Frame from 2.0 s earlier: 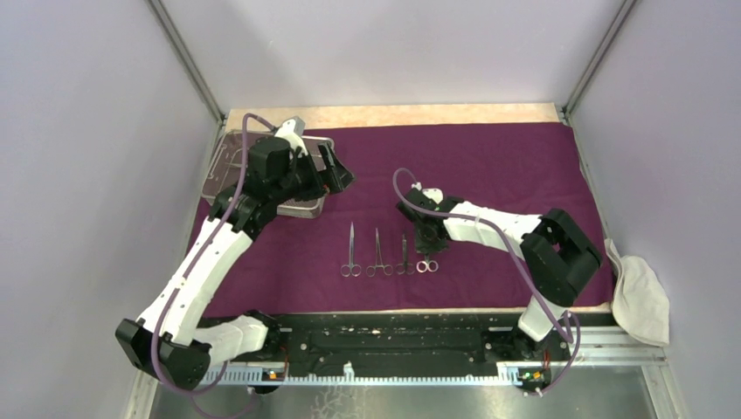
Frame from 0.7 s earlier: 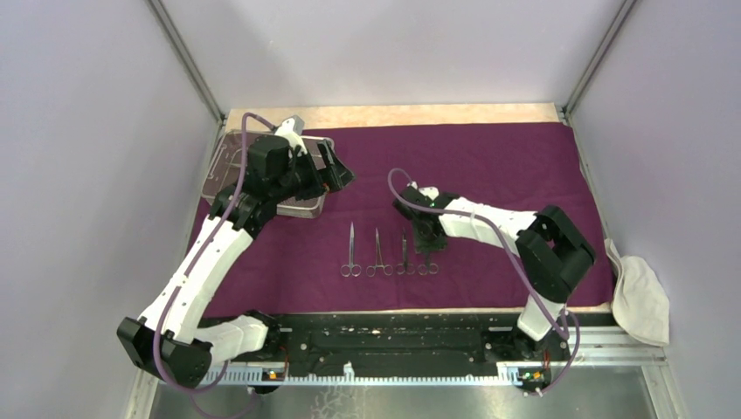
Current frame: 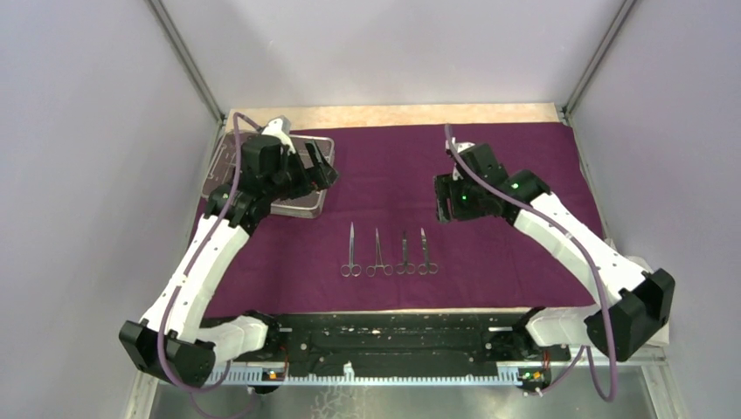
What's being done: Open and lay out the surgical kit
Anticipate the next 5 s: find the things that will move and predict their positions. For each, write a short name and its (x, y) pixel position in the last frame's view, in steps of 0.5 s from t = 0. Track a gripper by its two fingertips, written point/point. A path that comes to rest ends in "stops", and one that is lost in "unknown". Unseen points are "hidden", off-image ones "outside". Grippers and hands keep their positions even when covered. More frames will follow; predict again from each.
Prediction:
ring-handled steel clamp: hidden hidden hidden (251, 192) (249, 194) (252, 192) (256, 189) (272, 182) (277, 181) stops
robot's left gripper: (307, 182)/(336, 173) (267, 185)/(295, 173) (259, 188)/(281, 177) (250, 201)/(259, 182) (246, 207)/(248, 192) (247, 200)/(247, 200) (252, 193)/(252, 193) (267, 182)/(269, 173) (259, 173)/(264, 165) (264, 178)/(270, 173) (266, 178)/(266, 178)
robot's right gripper: (439, 215)/(462, 210) (453, 202)/(479, 196) (463, 206)/(485, 205) (460, 195)/(479, 199) stops

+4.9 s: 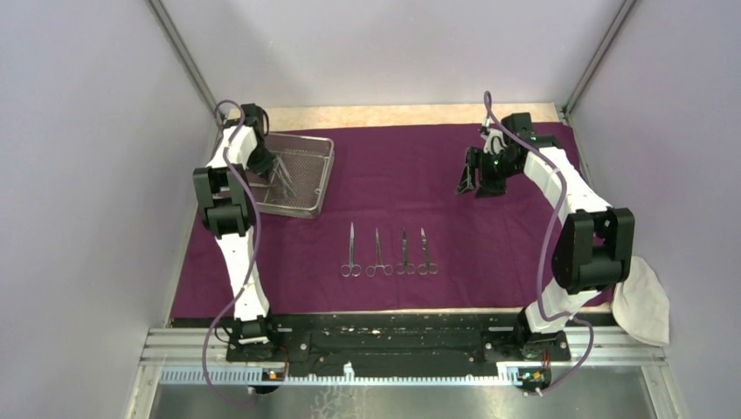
ring-handled steel clamp: (278, 182) (279, 180) (282, 173) (282, 162) (285, 156) (308, 156) (358, 179) (375, 200) (380, 203) (392, 195) (392, 187)
robot's left gripper: (266, 178)/(266, 177) (266, 174)/(266, 174) (264, 157)/(264, 157) (264, 143)/(264, 143) (269, 136)/(269, 136) (286, 132)/(286, 132) (343, 154)/(343, 154) (358, 169)/(358, 169) (359, 173)/(361, 173) (370, 210)/(372, 213) (387, 217)/(389, 218)
robot's right gripper: (458, 193)/(474, 196) (458, 193)/(474, 196) (453, 194)/(470, 196) (450, 193)/(467, 195) (433, 192)/(449, 194) (401, 192)/(414, 193) (387, 176)/(397, 178) (363, 186)/(365, 185) (358, 194)/(358, 194) (377, 180)/(377, 180) (377, 174)/(377, 174)

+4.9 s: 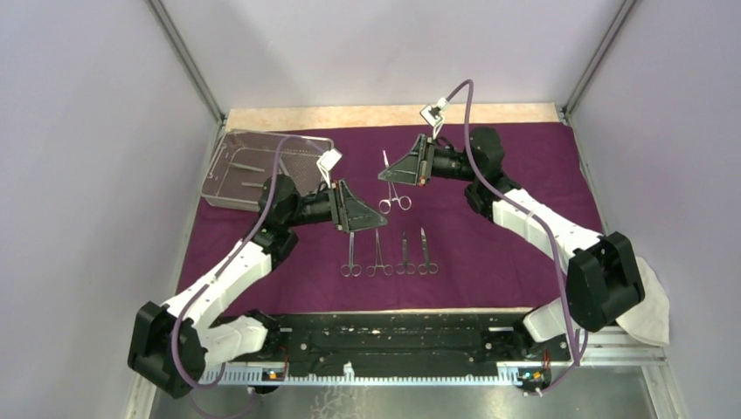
ring-handled steel clamp: (391, 188) (392, 186) (394, 187) (381, 205) (377, 213) (375, 212) (375, 212) (373, 213) (373, 213) (404, 230) (449, 257)
robot's left gripper: (386, 217)/(387, 219) (389, 211)/(391, 211) (392, 207)/(392, 207) (380, 221)/(380, 221) (374, 234)/(374, 234) (374, 233)/(374, 233) (373, 231)/(373, 231) (371, 232)/(371, 232) (371, 232)/(371, 232) (356, 229)/(371, 231) (348, 226)/(368, 227)
robot's right gripper: (377, 175)/(377, 175) (378, 174)/(378, 174) (379, 175)/(379, 175) (389, 183)/(404, 186) (381, 199)/(395, 199) (370, 203)/(376, 202) (369, 204)/(373, 204) (369, 207)/(369, 207) (369, 206)/(369, 206) (385, 211)/(385, 211) (451, 251)/(451, 251)

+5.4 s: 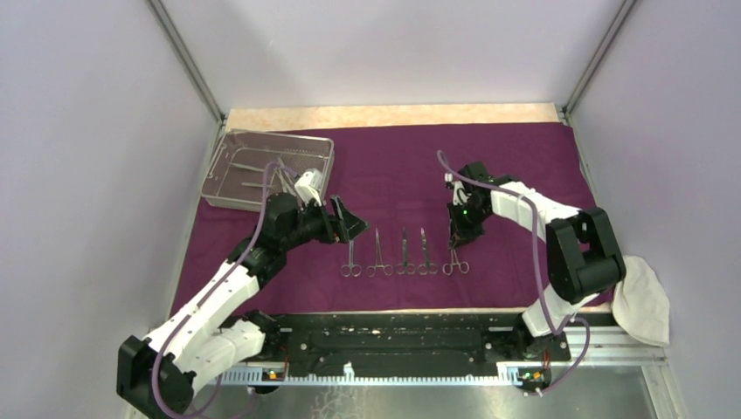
robot's left gripper: (350, 223)/(369, 223) (349, 221)/(369, 221) (349, 218)/(368, 219) (348, 217)/(368, 217) (345, 210)/(366, 209) (320, 204)/(343, 196) (291, 186)/(315, 174) (274, 172)/(287, 168) (256, 185)/(273, 178) (253, 187)/(260, 180) (259, 190)/(259, 189)
robot's right gripper: (452, 247)/(452, 247) (450, 247)/(450, 247) (448, 247)/(450, 247) (447, 245)/(450, 245) (449, 226)/(464, 225) (448, 239)/(463, 238) (444, 218)/(464, 216) (445, 195)/(466, 193) stops

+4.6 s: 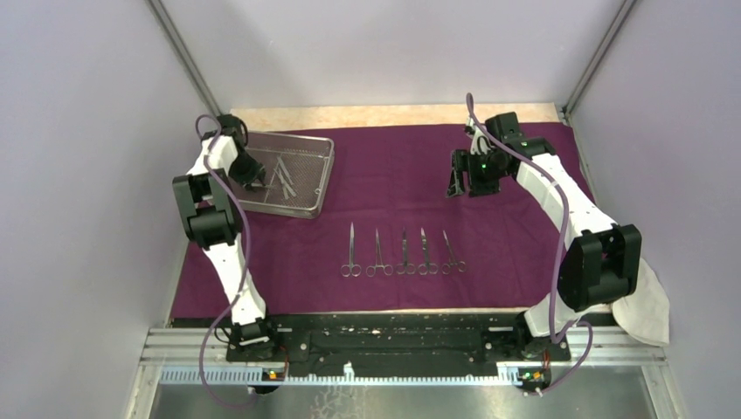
slim steel scalpel handle: (256, 185) (256, 183) (297, 190) (310, 189) (310, 188) (310, 188) (310, 188) (310, 188) (310, 188) hidden hidden
steel tweezers: (285, 172) (285, 172) (285, 172) (285, 172) (285, 172) (283, 175) (282, 177) (283, 171) (336, 163) (375, 159) (397, 151)
robot's left gripper: (255, 190)/(261, 184) (261, 188)/(261, 188) (325, 164)/(325, 164) (291, 170)/(299, 167) (277, 180)/(286, 177) (280, 178)/(285, 177) (280, 177)/(280, 177) (277, 166)/(277, 166) (332, 149)/(332, 149) (389, 157)/(389, 157) (395, 140)/(395, 140)
robot's right gripper: (449, 195)/(469, 195) (450, 194)/(469, 193) (421, 218)/(435, 194) (417, 212)/(426, 181) (415, 222)/(426, 194) (414, 224)/(425, 197) (415, 225)/(425, 199) (414, 229)/(424, 204) (396, 185)/(415, 176) (404, 161)/(405, 165) (399, 159)/(392, 161)

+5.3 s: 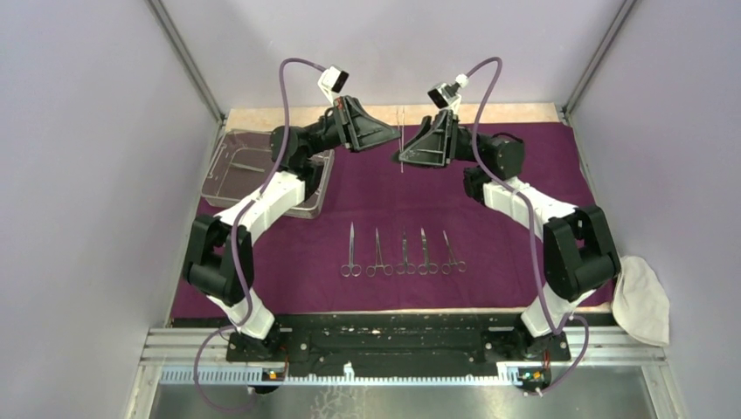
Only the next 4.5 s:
steel tweezers: (402, 141) (401, 140) (425, 167) (454, 200) (475, 245) stops
robot's left gripper: (400, 131)/(400, 131) (400, 130)/(400, 130) (398, 138)/(389, 136) (353, 146)/(365, 143) (351, 159)/(365, 156) (351, 159)/(365, 157) (348, 158)/(361, 157) stops
robot's right gripper: (397, 156)/(389, 157) (397, 149)/(394, 150) (402, 148)/(402, 148) (456, 213)/(456, 213) (475, 263)/(475, 263) (471, 250)/(471, 250) (474, 261)/(474, 261) (475, 258)/(476, 258) (474, 258)/(476, 258) (466, 235)/(483, 236)

